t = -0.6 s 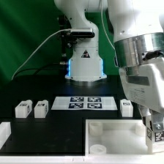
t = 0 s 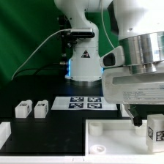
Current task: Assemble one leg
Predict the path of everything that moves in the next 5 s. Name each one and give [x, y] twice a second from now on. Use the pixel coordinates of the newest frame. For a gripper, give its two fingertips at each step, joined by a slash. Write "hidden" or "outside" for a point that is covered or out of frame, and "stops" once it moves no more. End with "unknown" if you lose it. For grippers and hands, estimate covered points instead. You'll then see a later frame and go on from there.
gripper: [142, 126]/outside [139, 129]/outside [149, 128]/outside [148, 127]/outside [151, 126]/[163, 130] [160, 126]/[163, 131] [153, 125]/outside [145, 126]/outside [142, 129]/outside [148, 128]/[163, 130] [154, 126]/[159, 132]

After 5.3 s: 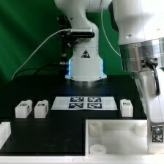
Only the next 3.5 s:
gripper: [155, 126]/[158, 132] [146, 126]/outside [147, 127]/outside [152, 128]/outside [154, 127]/[163, 133] [162, 128]/[163, 135] [163, 124]/[163, 138] outside

